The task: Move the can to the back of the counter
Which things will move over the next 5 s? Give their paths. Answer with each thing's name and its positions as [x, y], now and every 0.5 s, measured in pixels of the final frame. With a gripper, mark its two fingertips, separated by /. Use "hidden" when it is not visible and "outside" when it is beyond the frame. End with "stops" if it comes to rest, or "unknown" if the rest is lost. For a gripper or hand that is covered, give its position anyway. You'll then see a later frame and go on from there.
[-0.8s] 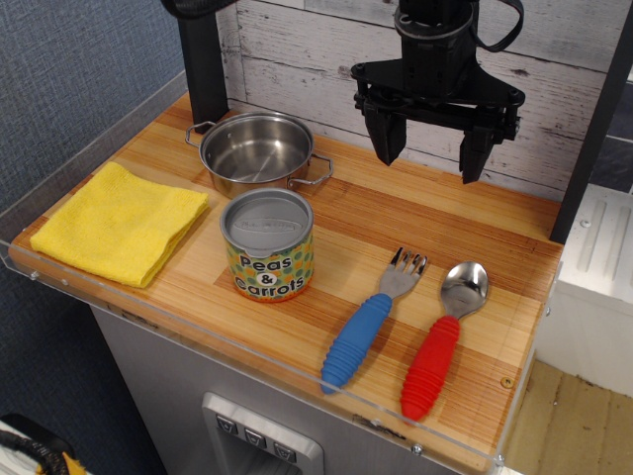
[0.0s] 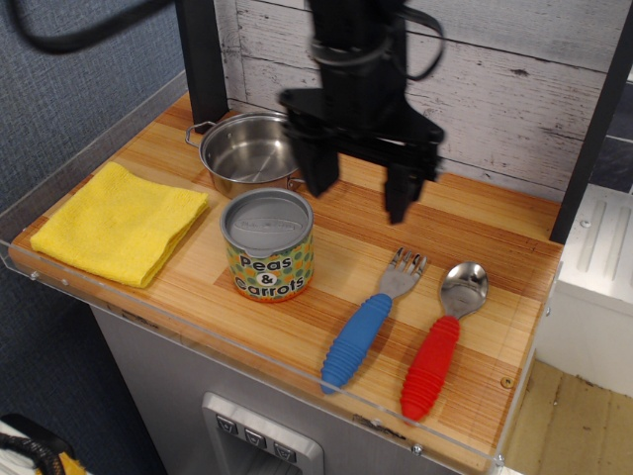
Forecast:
peas and carrots can: [268, 245] [268, 245] [268, 245] [268, 245] [284, 235] [305, 222] [328, 212] [351, 203] [378, 196] [405, 191] [432, 185]
black robot gripper: [318, 195]/[396, 222] [211, 202]/[269, 245] [164, 214]/[210, 263] [169, 221]/[206, 268] [205, 215]/[240, 260] [240, 207]/[275, 252] [266, 198]/[301, 242] [291, 190]/[326, 233] [318, 182]/[354, 225] [345, 175]/[383, 217] [373, 168]/[411, 208]

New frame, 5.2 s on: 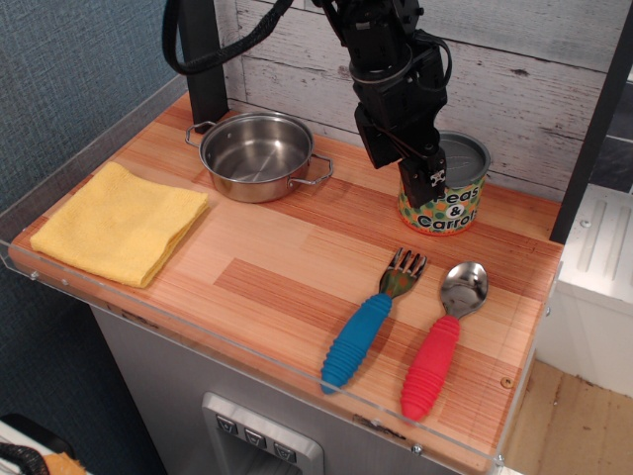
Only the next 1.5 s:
black robot gripper: [384, 165]/[422, 205] [354, 150]/[400, 188] [295, 125]/[351, 154] [232, 108]/[298, 127]

